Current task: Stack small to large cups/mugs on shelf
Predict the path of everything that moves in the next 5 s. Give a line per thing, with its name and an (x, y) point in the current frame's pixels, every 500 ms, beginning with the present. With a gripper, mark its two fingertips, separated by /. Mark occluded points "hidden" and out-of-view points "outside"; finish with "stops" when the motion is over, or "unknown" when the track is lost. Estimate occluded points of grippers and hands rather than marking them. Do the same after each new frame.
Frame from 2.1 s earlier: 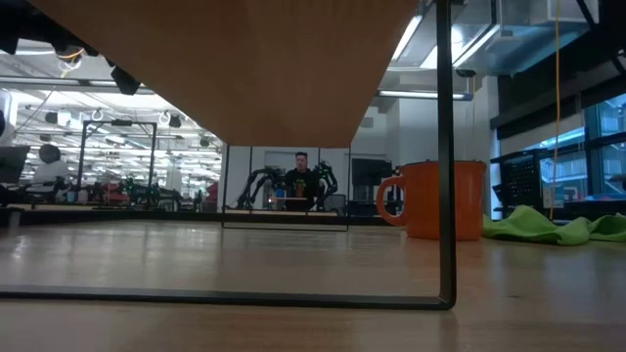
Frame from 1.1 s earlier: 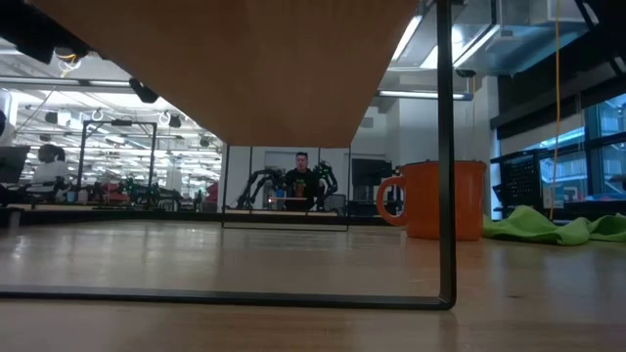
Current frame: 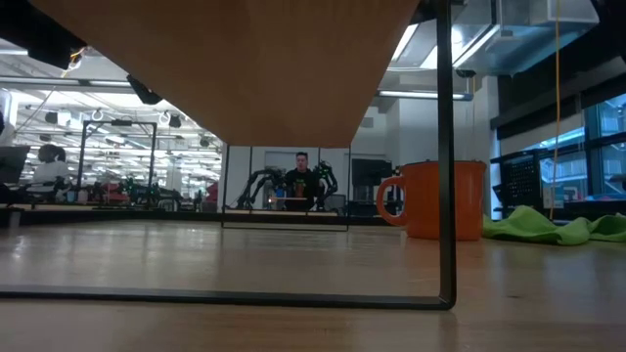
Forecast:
orange mug: (436, 199) (436, 199) (436, 199) (436, 199) (436, 199) (436, 199) (433, 199) (430, 163) (428, 103) hidden hidden
right gripper: outside outside outside (458, 129)/(474, 135) (458, 162)/(477, 167) (454, 183)/(476, 187) (454, 187)/(469, 191) (453, 150)/(462, 153) (450, 89)/(458, 92) outside outside

